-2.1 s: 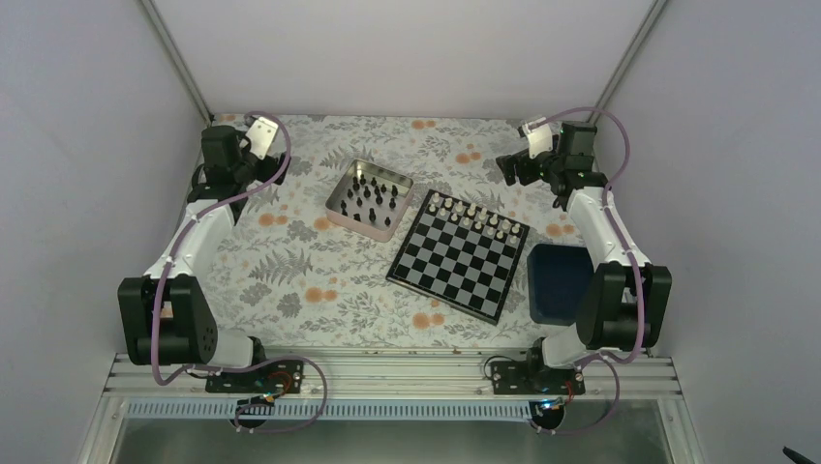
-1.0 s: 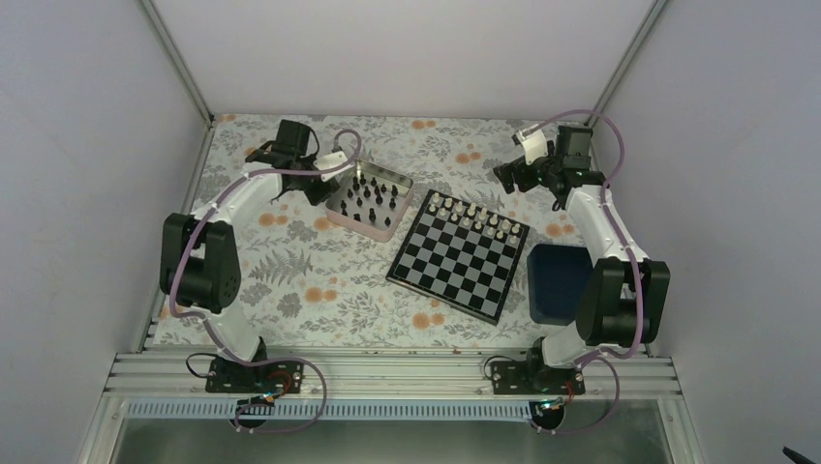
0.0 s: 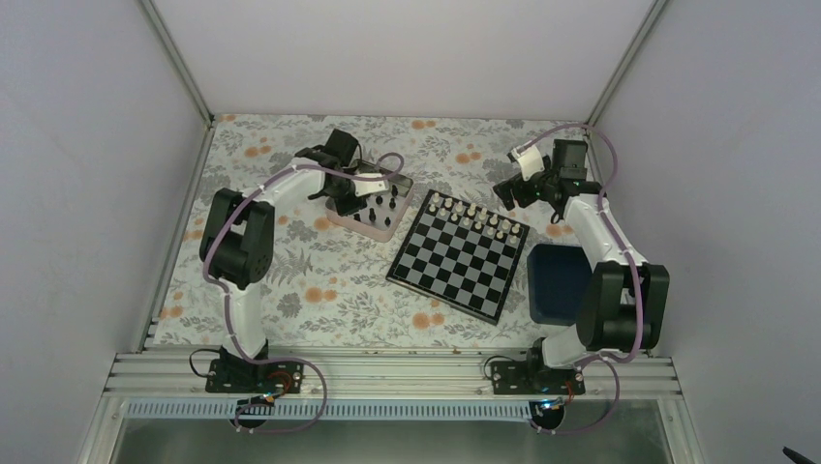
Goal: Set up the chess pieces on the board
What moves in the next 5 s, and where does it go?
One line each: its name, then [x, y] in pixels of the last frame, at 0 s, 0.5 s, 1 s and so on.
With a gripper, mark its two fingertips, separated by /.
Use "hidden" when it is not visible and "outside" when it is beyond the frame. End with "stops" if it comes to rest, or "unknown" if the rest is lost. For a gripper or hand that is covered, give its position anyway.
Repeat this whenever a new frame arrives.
metal tin with pink rim: [369, 200] [369, 201] [366, 211] [361, 233] [355, 248] [357, 256] stops
black chess piece: [378, 200] hidden hidden hidden hidden hidden [367, 254] stops
robot's left gripper: [365, 206]/[365, 206] [364, 217]/[364, 217] [367, 232]/[367, 232] [367, 262]/[367, 262] [376, 282]/[376, 282] [374, 290]/[374, 290] [369, 193]/[370, 232] [284, 134]/[310, 168] [253, 129]/[288, 153] [251, 138]/[286, 160] [258, 143]/[291, 166]
robot's right gripper: [495, 189]/[527, 170] [497, 194]/[529, 174] [499, 195]/[531, 174] [500, 199]/[531, 176] [500, 206]/[530, 183] [499, 209]/[529, 186] [463, 192]/[483, 163] [372, 219]/[377, 199] [343, 239]/[346, 220] [335, 242]/[338, 227] [337, 240]/[339, 229]

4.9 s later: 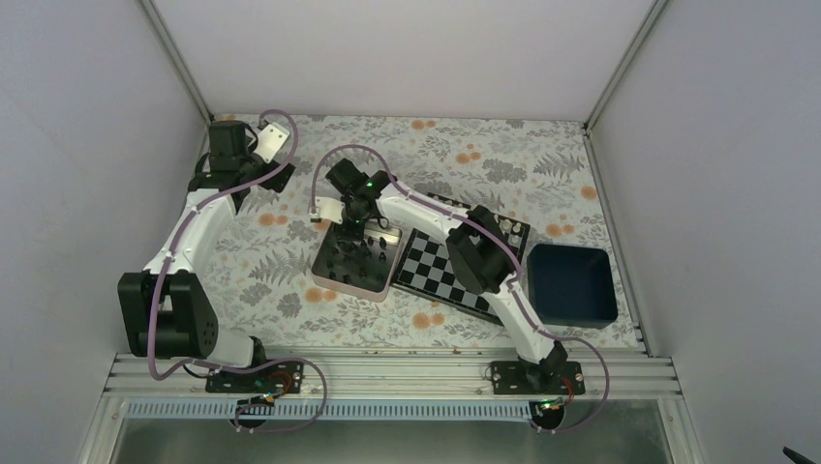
black chess piece: [340, 238] [340, 238] hidden hidden hidden hidden [445, 286] stops
robot's right gripper: [337, 240]/[339, 228] [338, 238]/[339, 234] [344, 218]/[345, 214] [433, 239]/[435, 235] [447, 278]/[448, 274] [442, 280]/[443, 276] [443, 286]/[445, 282] [442, 286]/[444, 282] [441, 290]/[444, 281] [406, 232]/[412, 214] [353, 238]/[357, 223]

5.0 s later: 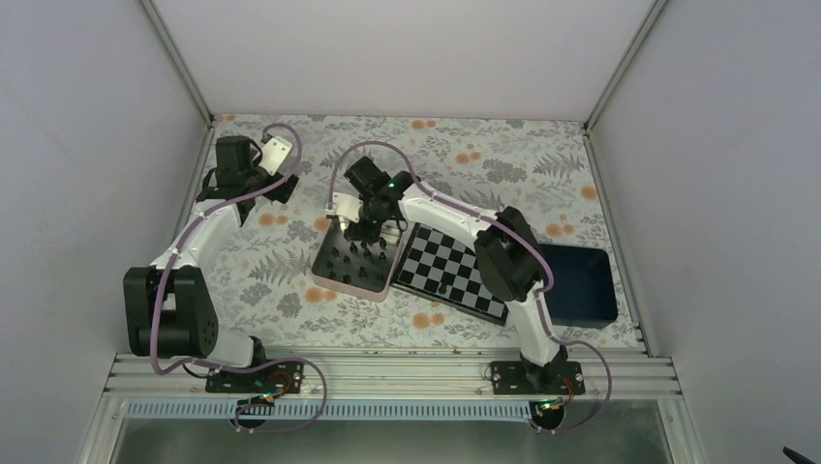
robot's right gripper: [351, 238]/[355, 223] [342, 234]/[345, 220] [343, 238]/[346, 225] [344, 239]/[348, 226] [345, 237]/[346, 233] [359, 223]/[360, 219] [448, 256]/[450, 252] [462, 285]/[463, 282] [429, 260]/[430, 257] [406, 271]/[407, 268] [403, 274]/[404, 270]

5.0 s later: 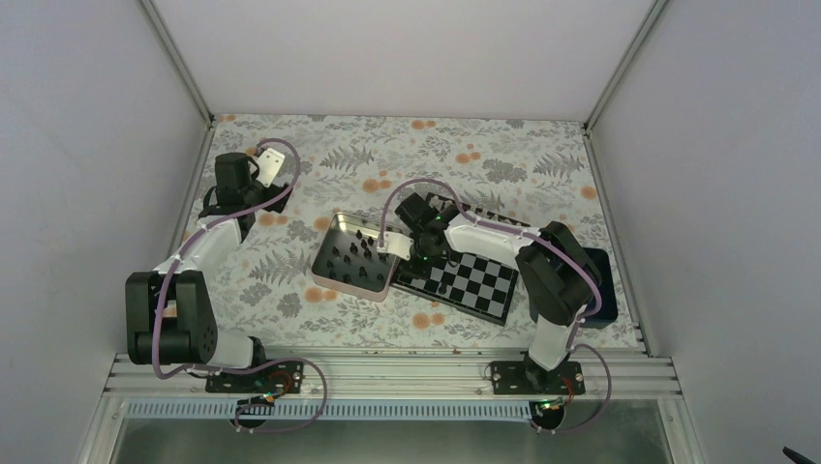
robot's right gripper: [403, 273]/[404, 270] [403, 275]/[404, 272] [404, 276]/[405, 273] [407, 279]/[408, 273] [406, 278]/[408, 269] [406, 280]/[409, 267] [405, 280]/[408, 268] [408, 279]/[409, 273] [406, 277]/[407, 273] [405, 282]/[408, 268] [361, 235]/[365, 220]

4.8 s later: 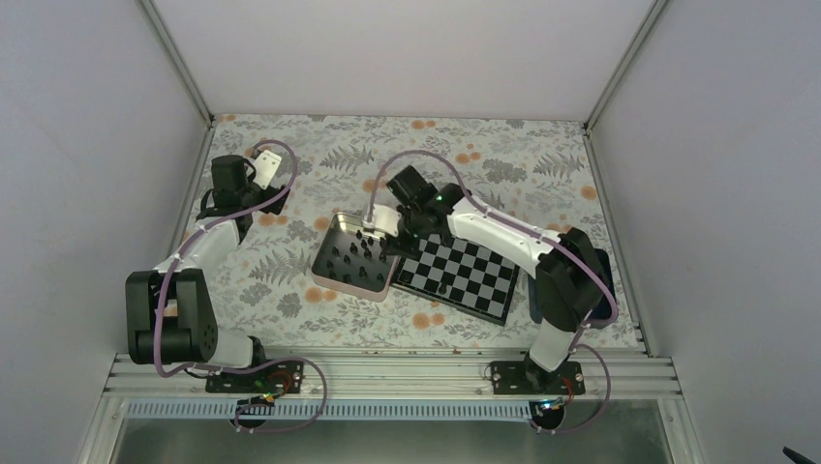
black chess piece: [353, 247] [353, 247] [353, 247] [353, 247] [353, 247] hidden hidden hidden hidden hidden [432, 285]
robot's right gripper: [384, 254]/[388, 238] [352, 245]/[355, 232] [351, 249]/[354, 236] [352, 250]/[354, 239] [352, 250]/[354, 244] [351, 240]/[352, 237] [410, 250]/[411, 247] [432, 284]/[433, 281] stops

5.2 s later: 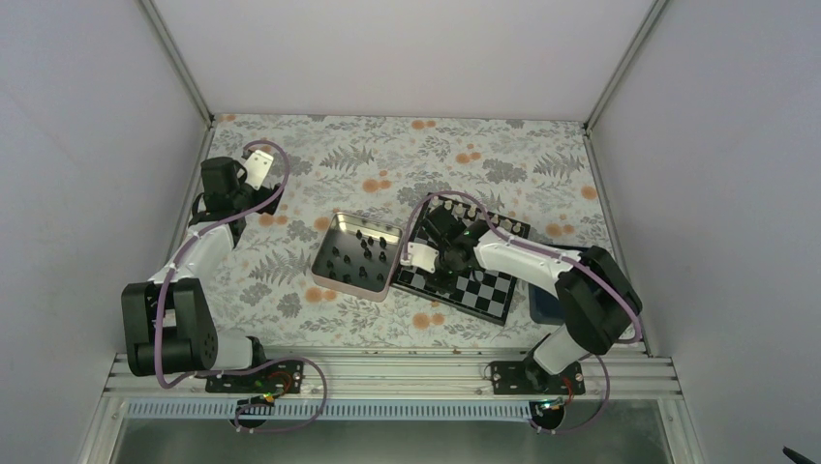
robot's right gripper: [429, 283]/[430, 279] [429, 283]/[430, 280] [429, 288]/[431, 278] [412, 259]/[415, 247] [373, 245]/[377, 233] [369, 256]/[372, 243] [365, 256]/[367, 248] [372, 249]/[373, 246] [450, 250]/[451, 247] [465, 282]/[466, 279] [461, 287]/[462, 284]

